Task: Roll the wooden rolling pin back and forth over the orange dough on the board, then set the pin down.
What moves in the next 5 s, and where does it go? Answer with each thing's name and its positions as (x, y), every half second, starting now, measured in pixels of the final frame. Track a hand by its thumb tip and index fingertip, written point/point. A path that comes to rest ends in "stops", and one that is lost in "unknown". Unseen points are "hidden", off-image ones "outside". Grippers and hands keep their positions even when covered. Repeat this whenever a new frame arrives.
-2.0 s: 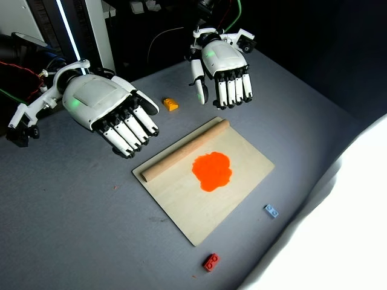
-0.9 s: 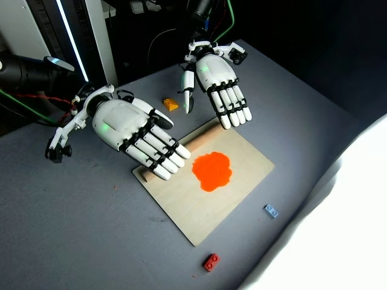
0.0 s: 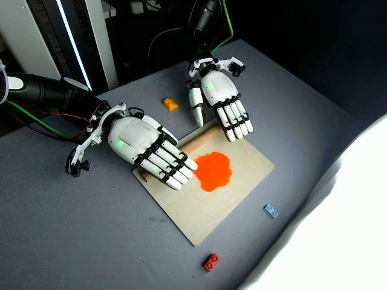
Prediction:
wooden rolling pin: (186, 150) (186, 151) (188, 152) (192, 157) (194, 160) (198, 164) (201, 166) (205, 170) (208, 172) (210, 176) (212, 177)
left robot hand: (177, 144)/(197, 169) (176, 146)/(195, 171) (178, 150)/(198, 175) (182, 154)/(202, 179) (186, 158)/(205, 184) (190, 162)/(209, 191) (194, 164)/(213, 192) (196, 169)/(215, 199) (199, 172)/(218, 203) (201, 175)/(220, 207) (202, 176)/(221, 209)
right robot hand: (201, 126)/(232, 141) (198, 129)/(229, 145) (200, 132)/(231, 149) (202, 134)/(233, 151) (204, 139)/(236, 156) (208, 143)/(240, 159) (211, 145)/(242, 162) (213, 148)/(245, 165) (212, 152)/(247, 170) (214, 155)/(250, 173) (219, 158)/(255, 175)

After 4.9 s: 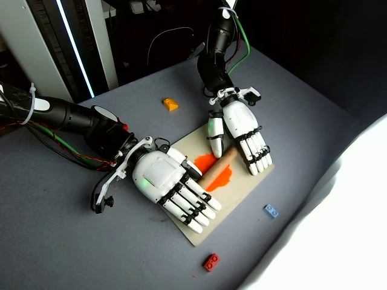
wooden rolling pin: (212, 177) (213, 179) (216, 182) (218, 184) (220, 186) (221, 187) (222, 188) (223, 188) (223, 188) stops
left robot hand: (201, 176)/(221, 208) (205, 177)/(224, 210) (209, 179)/(228, 214) (210, 182)/(230, 218) (212, 184)/(232, 221) (214, 185)/(235, 222) (214, 186)/(235, 223) (214, 186)/(235, 223) (214, 186)/(235, 223) (213, 185)/(232, 221) (212, 183)/(228, 218)
right robot hand: (218, 157)/(255, 175) (220, 161)/(256, 179) (221, 163)/(257, 181) (223, 165)/(259, 183) (225, 169)/(261, 187) (226, 170)/(262, 190) (228, 172)/(265, 191) (230, 174)/(268, 193) (229, 173)/(265, 193) (227, 170)/(262, 190) (225, 167)/(257, 188)

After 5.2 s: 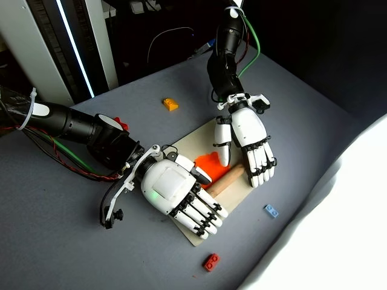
wooden rolling pin: (220, 187) (219, 185) (216, 184) (212, 180) (208, 176) (204, 172) (198, 168) (197, 168) (196, 168) (194, 167) (189, 156)
left robot hand: (211, 182)/(227, 216) (210, 175)/(228, 208) (206, 174)/(224, 208) (202, 171)/(220, 204) (199, 168)/(215, 200) (194, 166)/(211, 198) (189, 164)/(206, 195) (185, 162)/(202, 193) (182, 161)/(199, 192) (180, 160)/(197, 190) (178, 158)/(193, 188)
right robot hand: (225, 166)/(255, 187) (221, 161)/(250, 182) (217, 155)/(246, 177) (213, 151)/(242, 174) (210, 148)/(238, 171) (209, 144)/(236, 166) (207, 140)/(234, 163) (206, 138)/(233, 160) (204, 135)/(231, 158) (203, 132)/(229, 156) (200, 130)/(226, 154)

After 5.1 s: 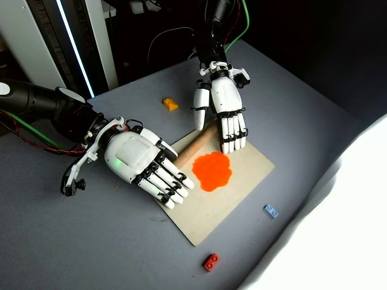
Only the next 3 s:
left robot hand: (177, 157)/(193, 187) (176, 158)/(192, 188) (175, 159)/(191, 190) (178, 158)/(195, 191) (182, 150)/(195, 191) (180, 149)/(185, 170) (171, 146)/(177, 166)
right robot hand: (200, 130)/(226, 153) (199, 130)/(226, 153) (198, 130)/(226, 152) (211, 125)/(243, 149) (197, 106)/(229, 138) (189, 94)/(204, 108) (190, 92)/(203, 105)

